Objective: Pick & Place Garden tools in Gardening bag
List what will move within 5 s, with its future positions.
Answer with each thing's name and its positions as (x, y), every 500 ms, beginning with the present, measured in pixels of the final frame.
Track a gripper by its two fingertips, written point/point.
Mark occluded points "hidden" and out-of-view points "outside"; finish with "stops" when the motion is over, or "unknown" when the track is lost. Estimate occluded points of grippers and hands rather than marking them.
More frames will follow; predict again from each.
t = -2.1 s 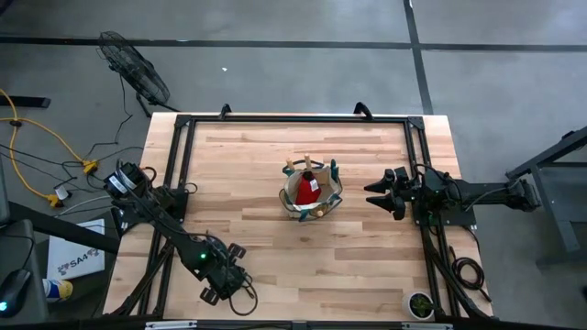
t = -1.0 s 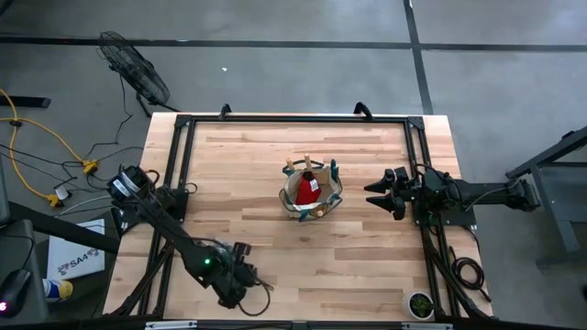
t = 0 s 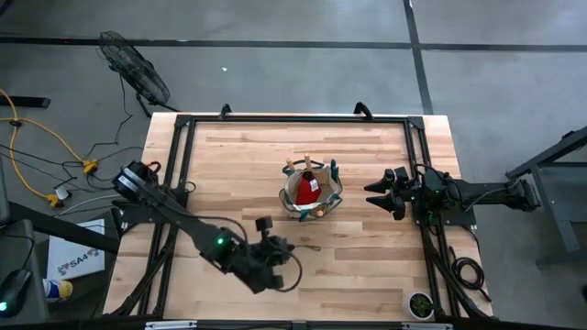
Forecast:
green-handled pruning shears: (298, 247) (304, 225) (305, 208) (293, 199) (290, 195) (289, 192) (287, 189) stops
robot's left gripper: (293, 247)/(293, 247) (299, 225)/(299, 225) (294, 206)/(294, 206) (291, 189)/(291, 189) (288, 176)/(288, 176) (288, 175)/(288, 175) (280, 176)/(280, 176) (285, 170)/(285, 170) (293, 170)/(293, 170) (295, 183)/(295, 183) (294, 189)/(294, 189)

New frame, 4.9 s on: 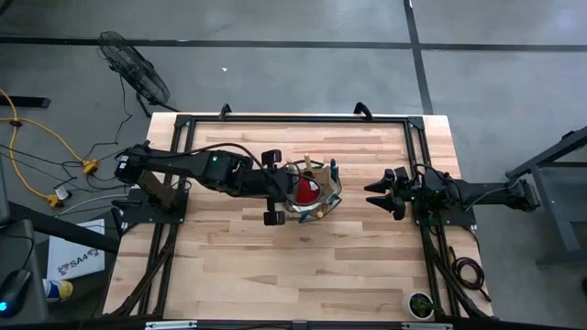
robot's left gripper: (294, 188)/(294, 188) (291, 185)/(291, 185) (290, 175)/(290, 175) (299, 181)/(299, 181) (298, 184)/(298, 184) (296, 181)/(296, 184) (298, 176)/(301, 188) (281, 174)/(284, 186) (245, 190)/(245, 202) (216, 184)/(214, 194) (223, 197)/(220, 206)

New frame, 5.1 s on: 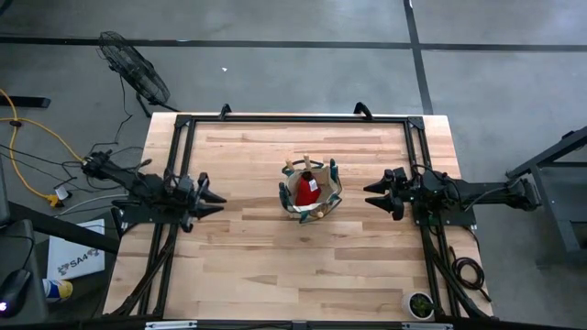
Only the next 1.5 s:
robot's left gripper: (225, 201)/(223, 207) (226, 210)/(225, 210) stops

